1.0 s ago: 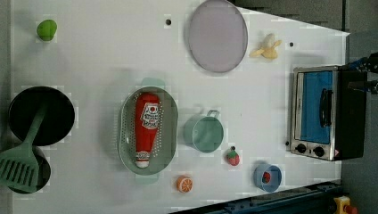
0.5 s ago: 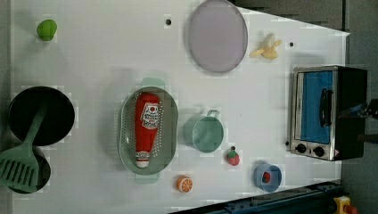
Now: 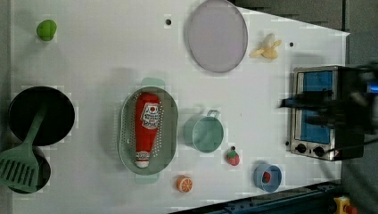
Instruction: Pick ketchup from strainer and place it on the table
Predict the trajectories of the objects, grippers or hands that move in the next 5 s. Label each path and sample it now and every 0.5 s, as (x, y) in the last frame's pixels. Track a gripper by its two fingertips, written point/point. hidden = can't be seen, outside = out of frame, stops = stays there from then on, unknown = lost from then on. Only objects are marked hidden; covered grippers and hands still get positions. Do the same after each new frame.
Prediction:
red plush ketchup bottle: (147, 127) (147, 127) (147, 127) (147, 127) (145, 127) (147, 127) (167, 121) (212, 97) (250, 89) (282, 98) (276, 103)
black robot gripper: (279, 105)/(305, 121) (197, 123)/(225, 127) (152, 132)/(180, 134) (131, 137)/(158, 138) (128, 136)/(152, 136) (134, 133)/(150, 133) (153, 127)/(170, 128) (196, 102)/(212, 104) (235, 92)/(251, 98) (269, 99)/(286, 110) (267, 103)/(284, 116)

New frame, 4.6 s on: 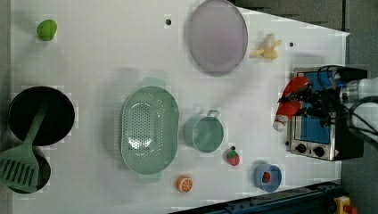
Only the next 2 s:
red plush ketchup bottle: (291, 101) (270, 104) (249, 107) (244, 108) (244, 108)
black robot gripper: (279, 101)/(295, 114) (263, 104)/(279, 117) (247, 107)/(263, 120) outside outside

